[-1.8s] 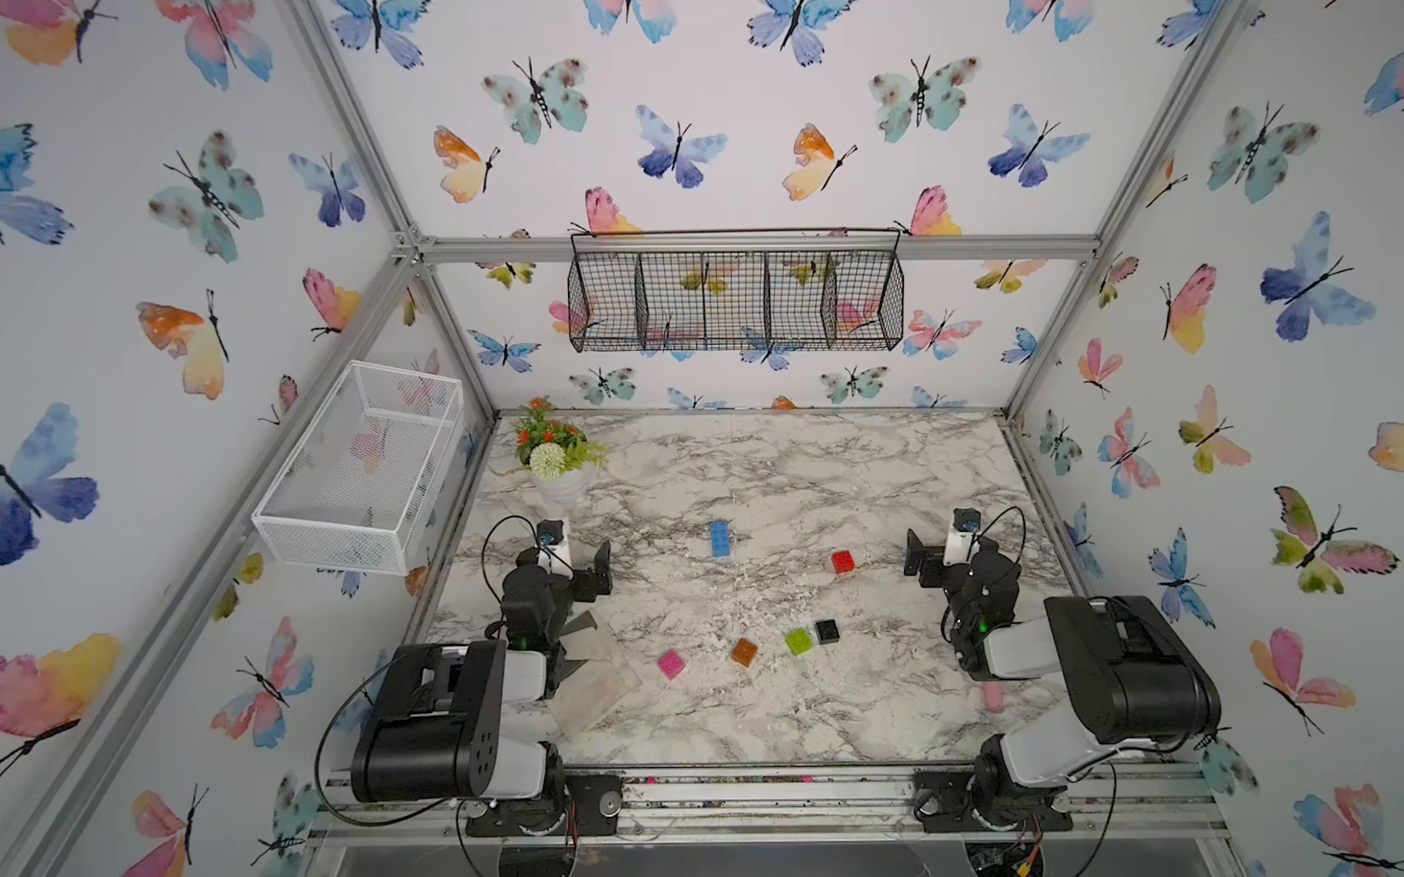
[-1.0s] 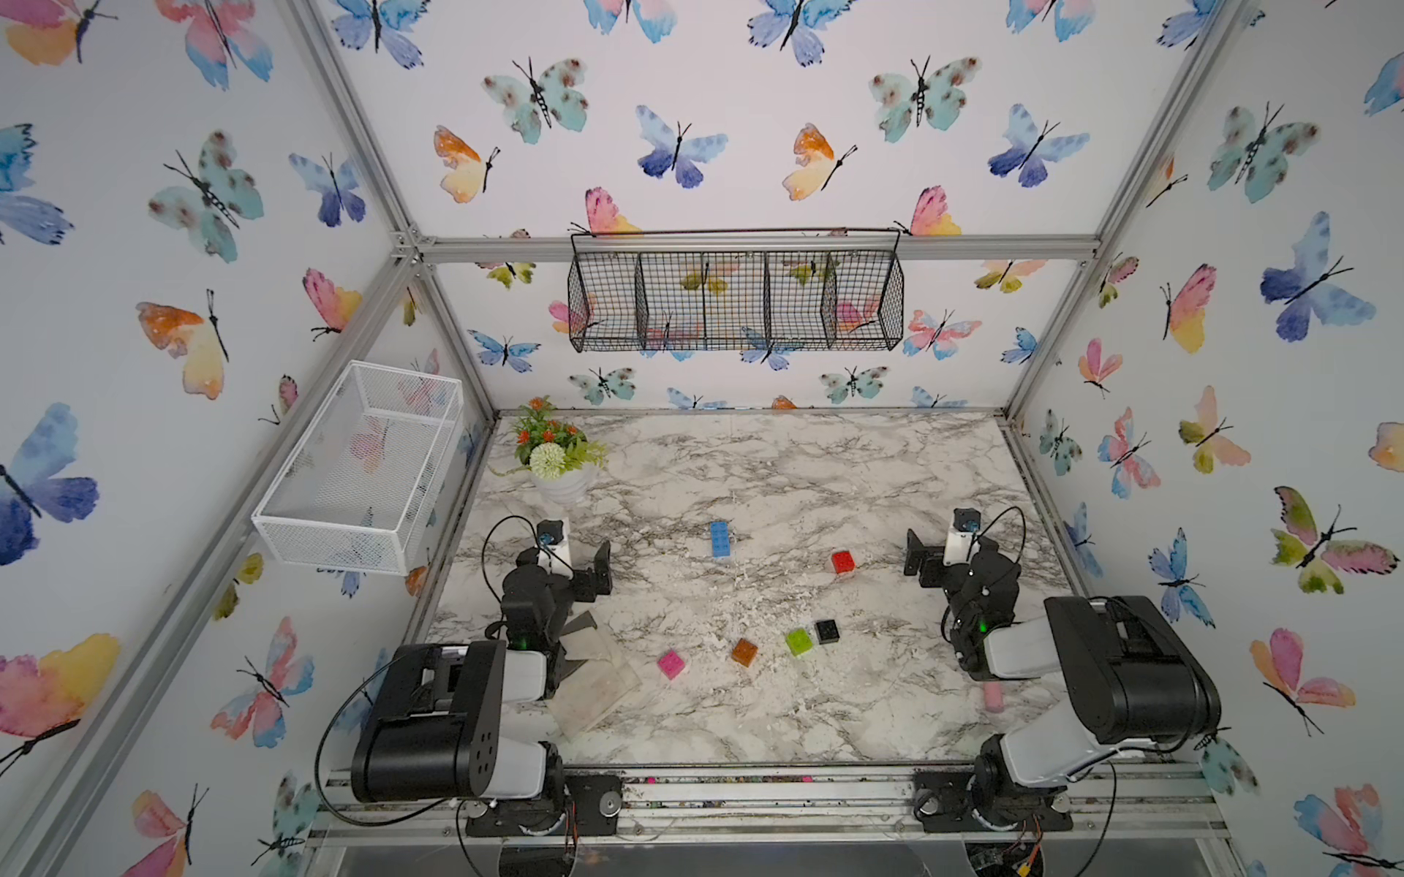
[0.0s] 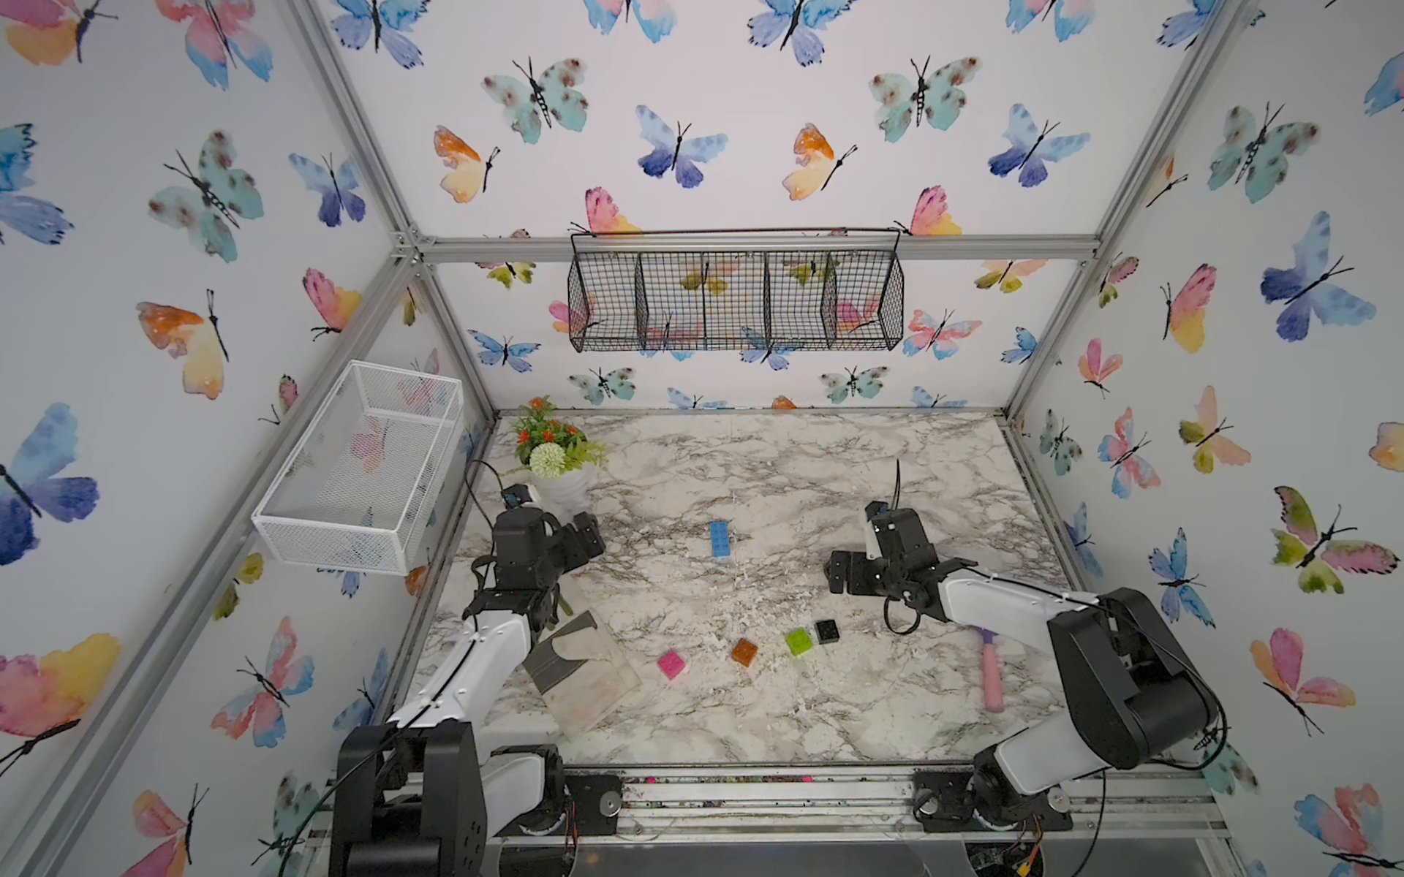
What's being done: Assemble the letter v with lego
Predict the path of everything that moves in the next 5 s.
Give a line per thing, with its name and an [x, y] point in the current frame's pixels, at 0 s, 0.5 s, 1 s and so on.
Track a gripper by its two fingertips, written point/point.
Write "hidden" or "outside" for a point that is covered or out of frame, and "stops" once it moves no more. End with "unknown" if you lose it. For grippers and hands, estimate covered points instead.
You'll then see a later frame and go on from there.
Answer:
long blue lego brick: [720, 537] [720, 537] [720, 537] [720, 537] [720, 537] [720, 537] [740, 541] [765, 546] [785, 550] stops
robot's left gripper: [546, 541]/[595, 519] [609, 541]/[658, 529] [623, 546]/[671, 534] [664, 540]/[713, 535] [694, 535]/[734, 534] [708, 539]/[730, 541] [732, 542]/[745, 551] [789, 533]/[796, 548] [782, 545]/[787, 560] stops
robot's right gripper: [828, 566]/[875, 569] [825, 560]/[852, 560] [790, 556]/[806, 555] [771, 558]/[806, 555] [818, 559]/[860, 561] [828, 561]/[870, 563] [833, 573]/[876, 577] [849, 574]/[891, 583] stops

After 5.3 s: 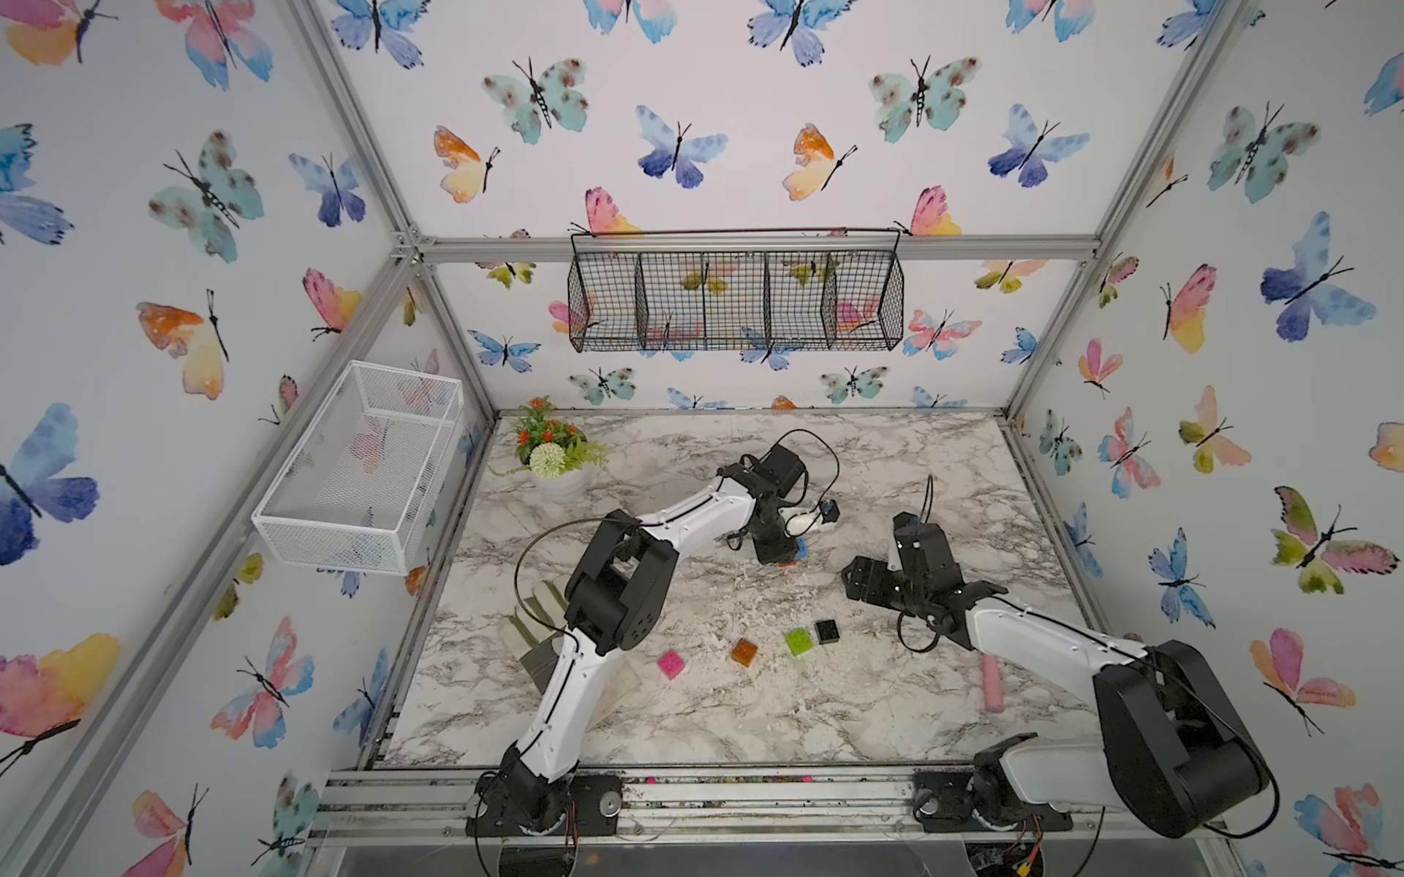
robot's left gripper: [783, 545]/[787, 559] [783, 546]/[787, 560] [768, 537]/[782, 569] [758, 535]/[783, 574] [734, 536]/[764, 534] [738, 539]/[765, 529] [737, 542]/[765, 535] [741, 548]/[768, 540] [753, 549]/[780, 543] [763, 557]/[786, 553] [765, 553]/[786, 550]
robot's right gripper: [845, 571]/[885, 581] [849, 571]/[885, 584] [849, 573]/[884, 588] [836, 572]/[868, 586] [800, 546]/[824, 557] [790, 544]/[808, 550] [782, 541]/[797, 545] [786, 543]/[810, 548] [820, 586]/[849, 591] [818, 628]/[842, 628] [822, 627]/[838, 626]

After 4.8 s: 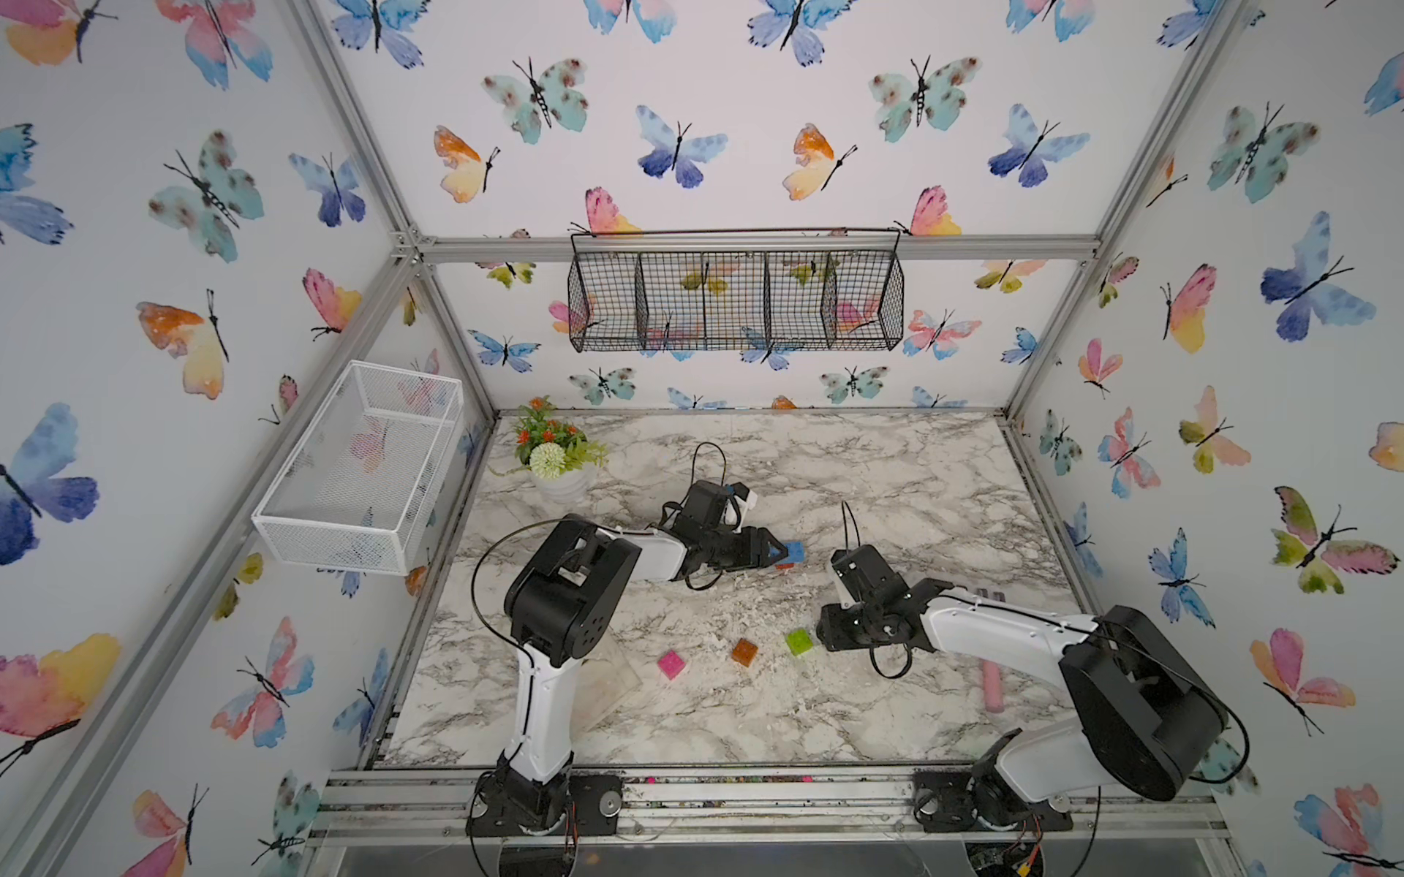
black lego brick: [827, 631] [817, 598] [807, 564] [802, 545] [805, 547] [808, 549] [809, 549] [806, 548] [805, 546] stops
robot's right gripper: [819, 631]/[839, 630] [810, 584]/[826, 584] [793, 535]/[809, 533] [791, 537]/[807, 535] [793, 538]/[809, 536] [801, 529]/[817, 529] [800, 548]/[816, 548] [797, 546]/[813, 547] [796, 544]/[812, 545] [791, 541]/[806, 541] [786, 539]/[802, 538]

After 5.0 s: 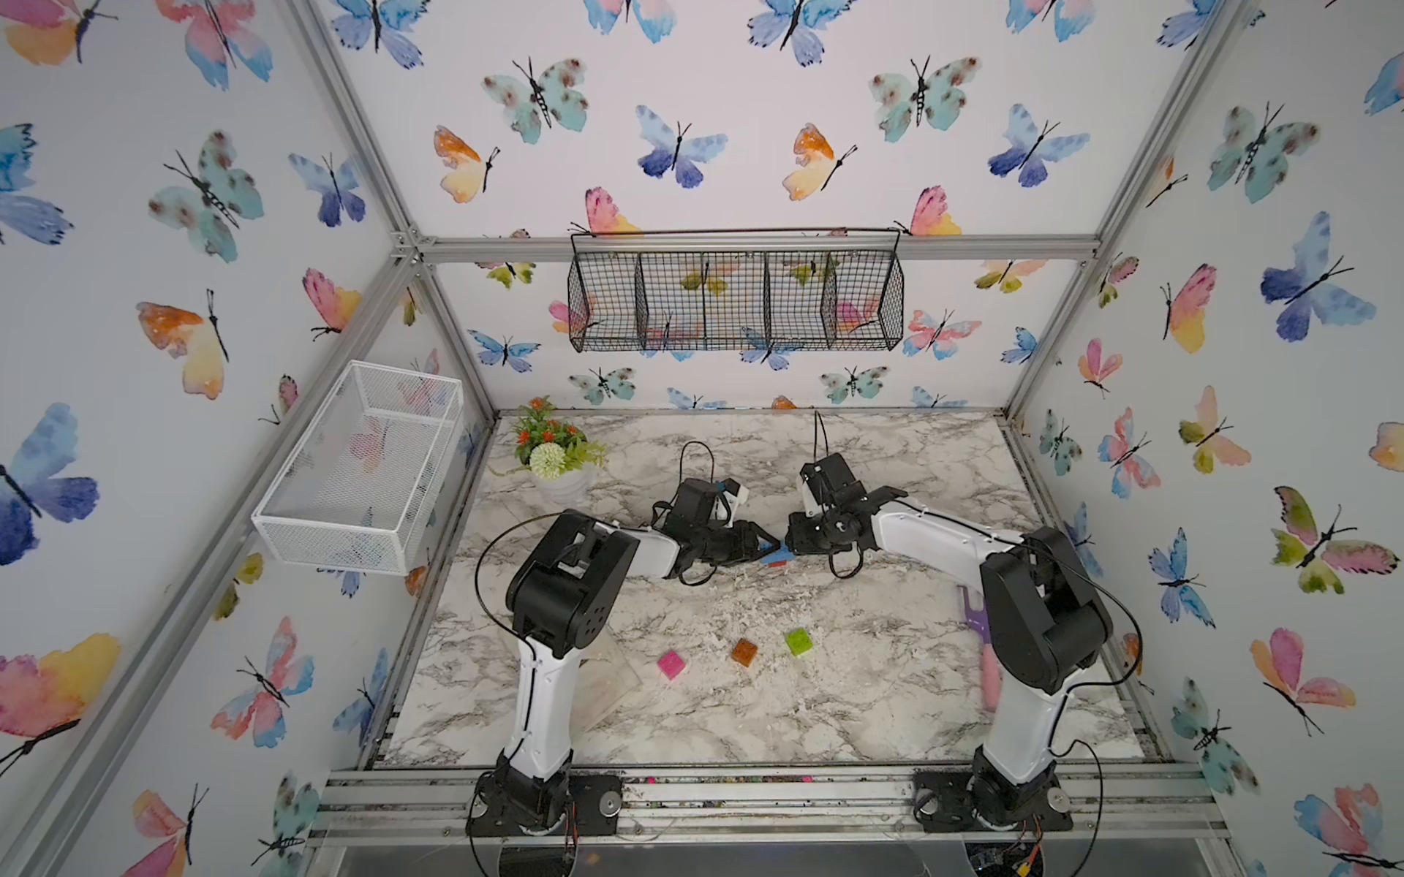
robot's left gripper: [762, 552]/[776, 547] [761, 552]/[774, 548] [761, 551]/[773, 547] [760, 551]/[772, 547] [760, 552]/[771, 548] [760, 552]/[771, 548] [760, 551]/[771, 547] [760, 551]/[771, 547] [759, 551]/[770, 547] [753, 553]/[769, 548] [732, 556]/[758, 548]

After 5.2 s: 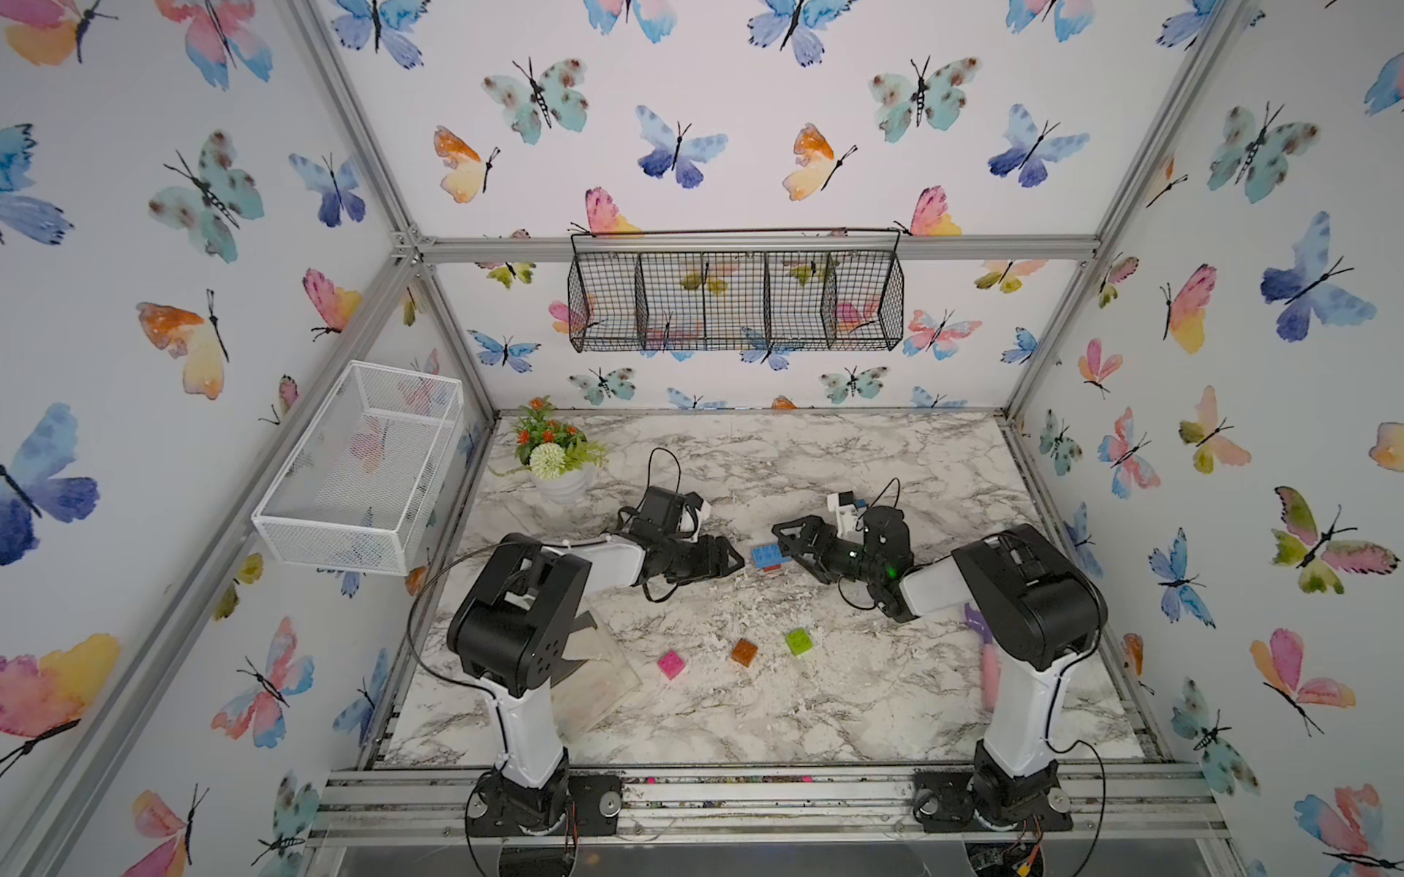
robot's left gripper: [716, 570]/[744, 564] [719, 638]/[753, 642] [731, 655]/[763, 661] [744, 648]/[771, 657] [742, 648]/[761, 656] [725, 634]/[743, 638] [729, 568]/[746, 568] [740, 560]/[758, 559] [739, 556]/[756, 554] [743, 555]/[760, 551] [746, 545]/[763, 541]

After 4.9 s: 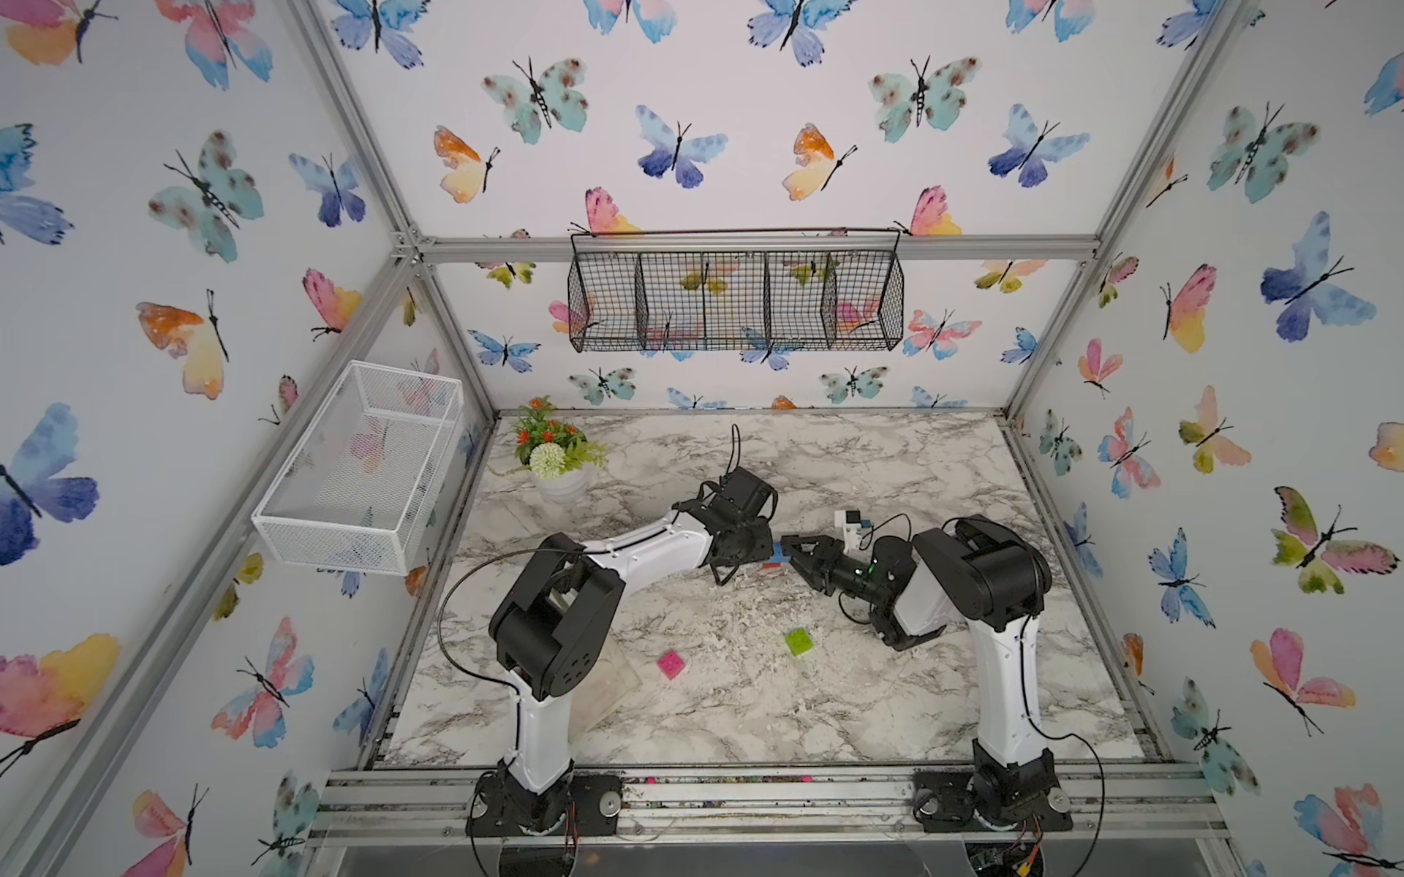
robot's left gripper: [746, 548]/[762, 545] [744, 543]/[761, 540] [748, 539]/[765, 537] [749, 539]/[766, 538] [752, 538]/[769, 537] [746, 516]/[788, 512] [709, 571]/[734, 541] [747, 557]/[755, 530] [757, 561]/[764, 537] stops

